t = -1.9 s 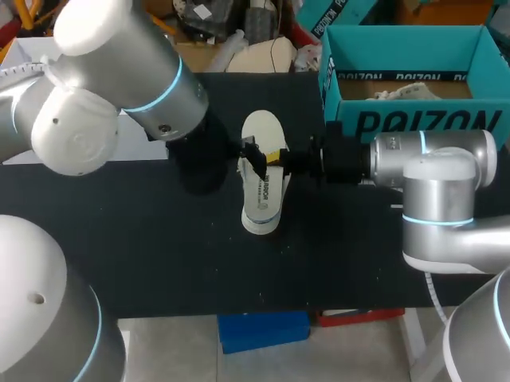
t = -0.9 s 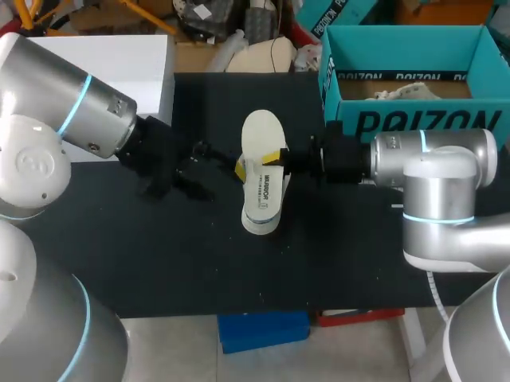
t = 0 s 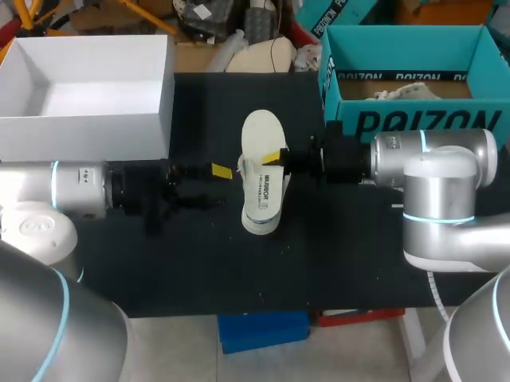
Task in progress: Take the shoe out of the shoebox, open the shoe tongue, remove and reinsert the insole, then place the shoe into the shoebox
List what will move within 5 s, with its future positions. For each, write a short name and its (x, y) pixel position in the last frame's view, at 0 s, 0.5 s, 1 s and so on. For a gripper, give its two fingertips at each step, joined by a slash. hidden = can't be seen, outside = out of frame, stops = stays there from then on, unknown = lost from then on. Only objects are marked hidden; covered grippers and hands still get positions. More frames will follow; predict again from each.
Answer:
white insole with blue edge: (263, 166) (263, 166) (263, 166) (261, 174) (249, 194) (240, 208) (237, 216) (235, 222) (239, 216) (252, 206) (261, 197)
robot's left gripper: (231, 177)/(226, 199) (255, 171)/(254, 186) (273, 173)/(273, 179) (274, 176)/(274, 178) (261, 210)/(260, 212) (251, 209)/(250, 212) (243, 226)/(242, 229) (244, 234)/(242, 236) (244, 227)/(242, 229) (260, 217)/(258, 218) (269, 203)/(266, 205)
robot's right gripper: (262, 161)/(262, 163) (262, 161)/(262, 163) (262, 161)/(262, 163) (267, 155)/(270, 163) (280, 173)/(301, 189) (288, 173)/(315, 186) (296, 184)/(326, 200) (308, 203)/(341, 217) (310, 200)/(344, 214) stops

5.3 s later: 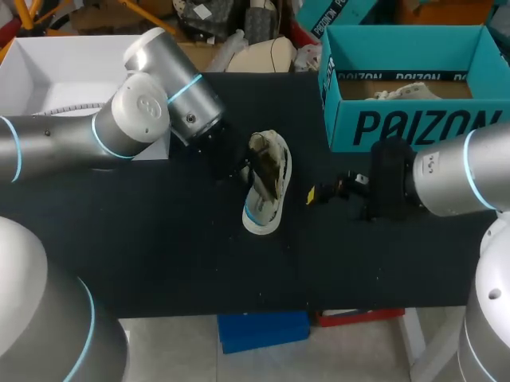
white insole with blue edge: (263, 193) (262, 190) (263, 188) (265, 176) (266, 181) (266, 185) stops
robot's left gripper: (278, 199)/(267, 206) (264, 206)/(257, 210) (262, 203)/(259, 205) (265, 192)/(263, 194) (267, 204)/(264, 205) (282, 191)/(263, 198) (277, 194)/(254, 200) (262, 200)/(262, 200) (261, 213)/(261, 213) (270, 208)/(270, 208) (266, 150)/(266, 150)

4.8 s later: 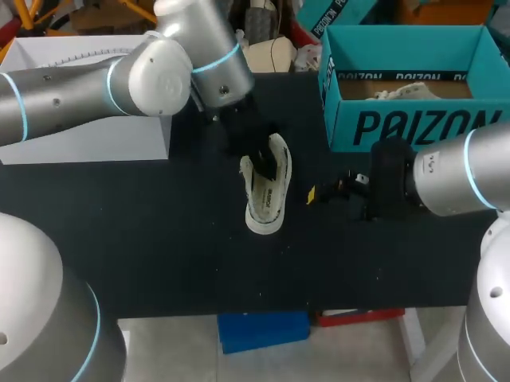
robot's left gripper: (276, 178)/(276, 178) (254, 112)/(254, 112) (272, 114)/(272, 114) (262, 153)/(262, 153) (259, 175)/(259, 175) (258, 162)/(258, 162) (254, 154)/(250, 157) (229, 137)/(212, 163) (216, 135)/(203, 169) (187, 136)/(176, 171) (185, 138)/(175, 173)
robot's right gripper: (310, 200)/(344, 214) (310, 200)/(344, 214) (310, 200)/(344, 214) (310, 200)/(344, 214) (310, 200)/(344, 214) (310, 200)/(344, 214) (310, 200)/(344, 214) (310, 200)/(344, 214) (310, 200)/(344, 214) (310, 200)/(344, 214) (314, 181)/(351, 190)

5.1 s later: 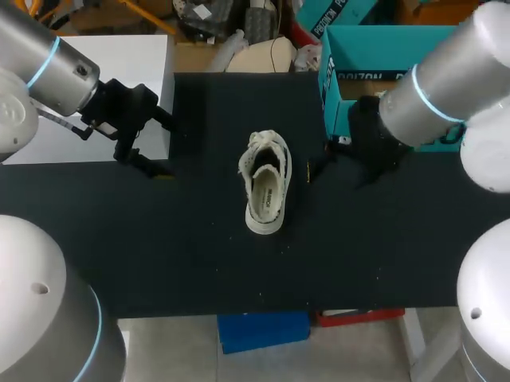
black and white canvas shoe: (266, 182) (266, 182) (266, 182) (266, 182) (266, 182) (266, 182) (267, 182) (278, 178) (301, 139) (332, 106) (358, 96)
white insole with blue edge: (266, 187) (266, 187) (266, 187) (266, 187) (266, 187) (266, 187) (267, 187) (278, 183) (297, 152) hidden hidden
robot's right gripper: (311, 178)/(349, 186) (304, 173)/(346, 174) (307, 164)/(349, 162) (287, 146)/(328, 142) (273, 168)/(304, 164) (281, 179)/(311, 178) (285, 180)/(303, 179) (294, 177)/(295, 177) (321, 126)/(322, 125) (337, 94)/(337, 93) (355, 87)/(355, 86)

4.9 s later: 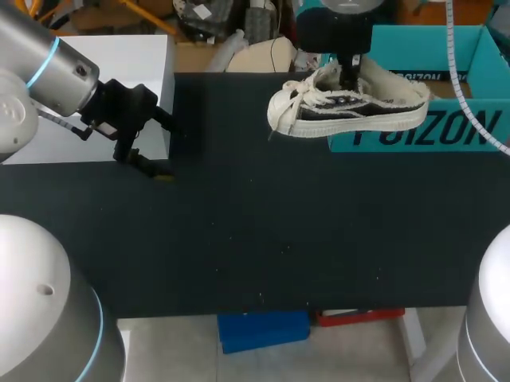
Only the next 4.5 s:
black and white canvas shoe: (348, 103) (396, 70) (413, 51) (424, 39) (413, 55) (404, 77) (401, 80) stops
robot's right gripper: (347, 90)/(347, 89) (393, 56)/(393, 56) (422, 27)/(422, 26) (420, 28)/(420, 28) (408, 46)/(408, 45) (398, 72)/(398, 71) (399, 76)/(399, 68) (406, 56)/(406, 52) (392, 46)/(393, 40) (346, 84)/(349, 71)

